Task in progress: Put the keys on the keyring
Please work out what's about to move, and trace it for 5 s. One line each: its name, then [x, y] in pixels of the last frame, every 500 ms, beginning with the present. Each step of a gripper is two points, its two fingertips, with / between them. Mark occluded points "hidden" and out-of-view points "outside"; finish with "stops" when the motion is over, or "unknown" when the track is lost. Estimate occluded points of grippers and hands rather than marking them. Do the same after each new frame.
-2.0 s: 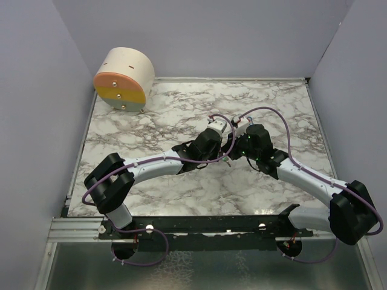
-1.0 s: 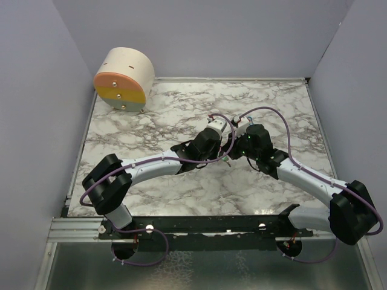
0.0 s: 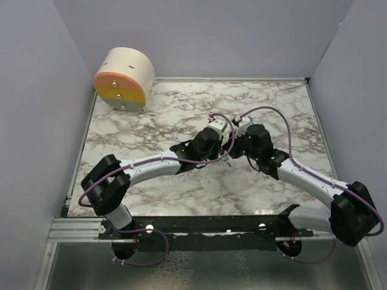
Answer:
key with black tag: hidden hidden [227, 150] [227, 148] [225, 140] [224, 129] [229, 122] [232, 120] stops
red carabiner keyring: [223, 149] hidden [225, 150] [225, 148] [224, 140] [223, 130] [228, 124] stops
robot's left gripper: [217, 148]/[220, 149] [213, 144]/[223, 149] [203, 142]/[216, 147] [197, 142]/[211, 146] [191, 141]/[207, 145] [185, 141]/[202, 144] [185, 141]/[202, 144] [184, 146]/[201, 149] [191, 147]/[209, 150] [190, 148]/[208, 151] [187, 148]/[206, 150]
robot's right gripper: [223, 146]/[224, 146] [225, 144]/[226, 144] [226, 143]/[227, 143] [228, 143]/[229, 142] [229, 139]/[230, 139] [226, 123]/[227, 123] [227, 116]/[232, 116] [233, 135]/[239, 134] [233, 145]/[243, 144] stops

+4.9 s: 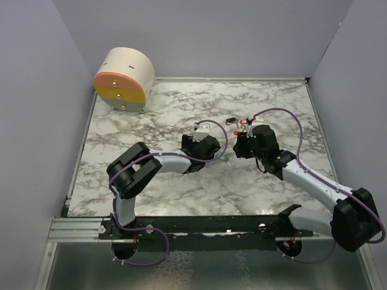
robot's left gripper: [188, 148]/[206, 150] [183, 149]/[202, 151] [187, 149]/[203, 151] [190, 149]/[204, 151] [192, 147]/[203, 149] [195, 147]/[200, 148] stops
robot's right gripper: [234, 148]/[243, 146] [234, 148]/[243, 146] [235, 148]/[242, 146] [235, 149]/[242, 147] [236, 148]/[242, 147] [236, 148]/[242, 147] [233, 152]/[239, 150] [228, 155]/[234, 154] [223, 155]/[229, 154] [223, 156]/[227, 155] [222, 156]/[225, 155]

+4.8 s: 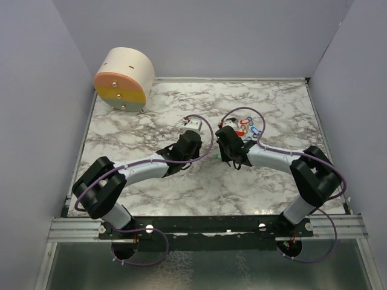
orange carabiner keyring: hidden hidden hidden hidden hidden hidden hidden hidden [200, 144] [204, 146] [208, 146]
robot's right gripper: [223, 155]/[226, 154] [223, 156]/[225, 155] [225, 154]/[226, 154] [225, 148]/[227, 147] [222, 155]/[228, 154] [224, 157]/[228, 156] [225, 157]/[228, 156] [226, 156]/[228, 156] [227, 152]/[228, 151] [226, 148]/[226, 147] [216, 155]/[217, 154]

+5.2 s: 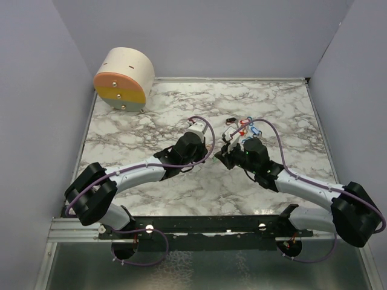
key with green tag: [215, 158] [214, 158] [214, 157] [215, 155] [216, 154] [216, 153] [217, 152] [222, 150] [225, 149] [223, 145] [226, 141]
orange carabiner keyring: [209, 146] [211, 147] [212, 148] [212, 149] [213, 149] [213, 149] [214, 149] [221, 148] [224, 146] [223, 142] [226, 138]
robot's left gripper: [206, 150]/[207, 150] [209, 149]/[211, 150] [210, 150]/[211, 151] [211, 151]/[212, 152] [212, 151]/[213, 152] [212, 152]/[213, 152] [213, 151]/[214, 152] [207, 147]/[220, 152] [191, 144]/[211, 148] [187, 144]/[208, 148] [184, 144]/[205, 147]
robot's right gripper: [215, 155]/[215, 154] [213, 155]/[214, 154] [214, 154]/[214, 153] [215, 153]/[215, 152] [216, 152]/[217, 151] [218, 150]/[219, 149] [219, 149]/[220, 148] [222, 147]/[222, 146] [224, 146]/[225, 146] [222, 140]/[223, 139] [229, 136]/[230, 136]

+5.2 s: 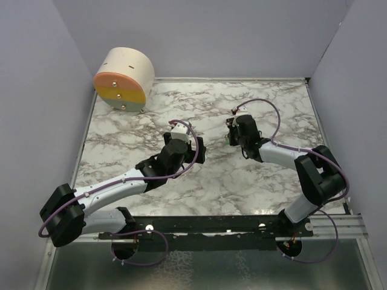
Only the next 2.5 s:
robot's left gripper: [184, 144]/[205, 148] [180, 144]/[202, 147] [170, 140]/[193, 142] [165, 141]/[188, 142] [160, 142]/[183, 142] [161, 144]/[183, 144]
robot's right gripper: [228, 135]/[229, 135] [225, 131]/[240, 129] [241, 144]/[257, 144] [231, 165]/[244, 158] [226, 180]/[239, 174] [221, 184]/[236, 178]

